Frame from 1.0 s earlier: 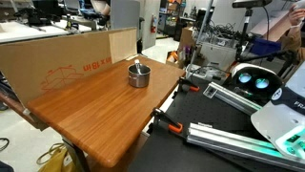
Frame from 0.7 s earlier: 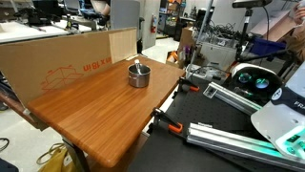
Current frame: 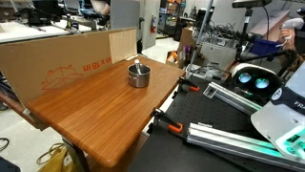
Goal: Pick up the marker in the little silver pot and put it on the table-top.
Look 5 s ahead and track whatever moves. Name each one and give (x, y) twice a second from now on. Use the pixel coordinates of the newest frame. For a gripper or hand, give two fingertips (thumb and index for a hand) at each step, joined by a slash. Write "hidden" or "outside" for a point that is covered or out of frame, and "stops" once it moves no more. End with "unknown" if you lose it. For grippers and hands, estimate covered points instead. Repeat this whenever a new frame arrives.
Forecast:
black and white marker: (140, 71) (140, 71) (140, 71) (140, 71) (140, 71) (140, 71) (140, 71) (140, 71) (137, 67) (131, 57) (134, 69)
human hand: (289, 30)/(282, 31) (288, 45)/(280, 45) (285, 58)/(278, 61) outside outside outside outside outside (281, 54)/(272, 59) (285, 52)/(277, 53) (285, 62)/(277, 64)
gripper: outside (197, 18)/(189, 17) (174, 39)/(162, 42) (158, 50)/(143, 52) (150, 59)/(134, 62) (148, 60)/(132, 64) (142, 63)/(132, 66) (139, 63)/(135, 64) (134, 58)/(130, 58) (127, 38)/(122, 38) (129, 51)/(124, 52)

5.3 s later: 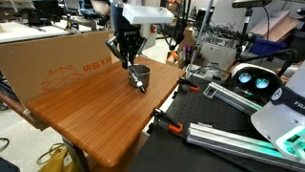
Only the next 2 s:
black and white marker: (136, 78) (130, 85) (123, 93) stops
gripper: (130, 66)/(126, 67) (122, 81)/(117, 84) (117, 83)/(112, 86) (119, 83)/(108, 90) (121, 78)/(102, 89)

